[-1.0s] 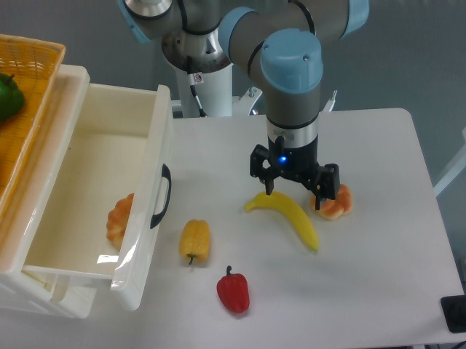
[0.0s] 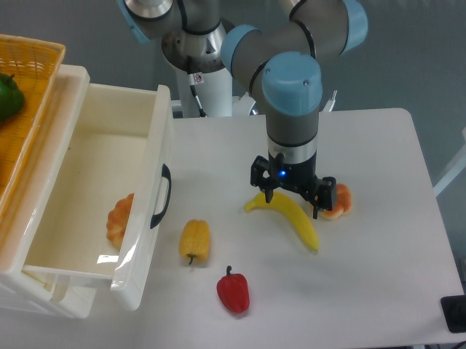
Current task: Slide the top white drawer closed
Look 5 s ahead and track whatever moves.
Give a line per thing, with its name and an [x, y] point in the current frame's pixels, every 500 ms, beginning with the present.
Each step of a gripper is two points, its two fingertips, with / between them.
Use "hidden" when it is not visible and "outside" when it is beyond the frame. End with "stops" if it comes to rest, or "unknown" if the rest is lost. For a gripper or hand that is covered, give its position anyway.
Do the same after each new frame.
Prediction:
top white drawer with black handle: [102, 193] [102, 193] [102, 193] [102, 193] [102, 193] [102, 193] [102, 193] [102, 193] [101, 193] [97, 192] [91, 191]
orange bread roll: [124, 220] [124, 220] [124, 220] [124, 220] [124, 220] [124, 220] [124, 220] [124, 220] [122, 220] [116, 220] [106, 219]
gripper: [314, 214]/[271, 199] [307, 216]/[265, 202] [289, 223]/[247, 217] [264, 232]/[223, 225] [246, 232]/[205, 224] [234, 232]/[193, 225] [228, 231]/[187, 223] [225, 229]/[184, 221] [223, 227]/[182, 219] [217, 228]/[175, 218] [206, 226]/[165, 216]

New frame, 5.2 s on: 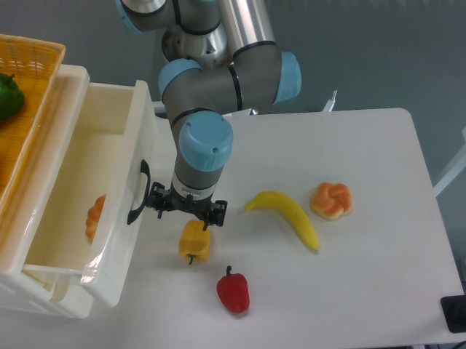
top white drawer with black handle: [89, 190] [81, 188] [74, 187] [68, 185] [64, 183] stops
orange bread roll: [103, 219] [89, 217] [76, 216] [67, 215] hidden hidden hidden hidden hidden hidden hidden
gripper: [202, 226]/[161, 215] [190, 225]/[149, 213] [177, 227]/[136, 213] [168, 228]/[127, 212] [161, 227]/[120, 211] [157, 228]/[116, 211] [156, 228]/[116, 211] [157, 228]/[116, 211] [184, 232]/[142, 216] [256, 231]/[216, 211] [320, 211]/[285, 186]

